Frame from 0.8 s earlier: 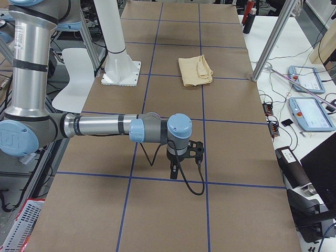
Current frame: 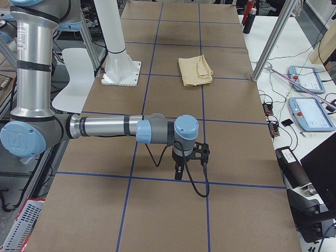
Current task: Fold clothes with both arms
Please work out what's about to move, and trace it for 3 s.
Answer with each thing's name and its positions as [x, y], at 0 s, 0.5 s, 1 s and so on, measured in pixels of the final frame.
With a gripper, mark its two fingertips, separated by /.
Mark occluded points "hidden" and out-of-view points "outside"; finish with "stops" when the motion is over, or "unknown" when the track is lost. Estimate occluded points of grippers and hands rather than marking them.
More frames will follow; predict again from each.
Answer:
robot's right gripper: [180, 159]/[178, 176] [184, 159]/[182, 177] [184, 157]/[182, 175] [184, 156]/[183, 174] stops

